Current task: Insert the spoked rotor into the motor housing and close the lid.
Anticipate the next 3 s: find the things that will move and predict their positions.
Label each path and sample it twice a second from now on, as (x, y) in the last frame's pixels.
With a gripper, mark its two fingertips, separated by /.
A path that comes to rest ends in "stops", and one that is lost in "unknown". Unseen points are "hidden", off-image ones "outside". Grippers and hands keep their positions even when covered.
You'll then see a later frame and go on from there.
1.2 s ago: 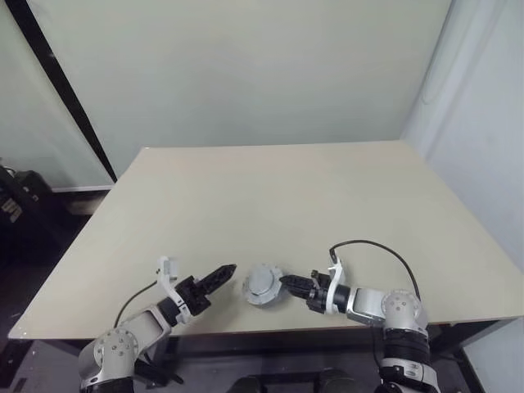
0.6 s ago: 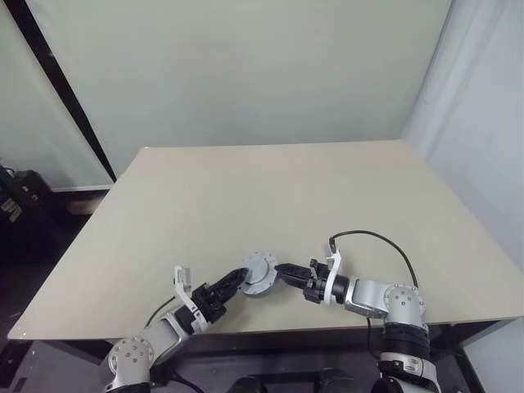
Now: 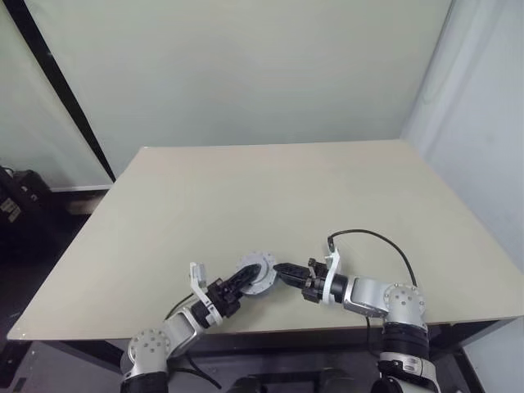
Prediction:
round gray motor housing: (257, 273) (247, 265) (228, 257) (186, 250) (178, 258) stops
left gripper: (260, 265)/(255, 276) (246, 255)/(243, 266) (227, 248)/(225, 257) (191, 241)/(188, 250) (186, 248)/(185, 258) (201, 255)/(211, 267) (216, 261)/(238, 275)
right gripper: (273, 266)/(278, 274) (286, 259)/(278, 266) (298, 253)/(278, 262) (291, 251)/(273, 277) (292, 253)/(275, 279) (303, 252)/(284, 273) (314, 250)/(292, 267)

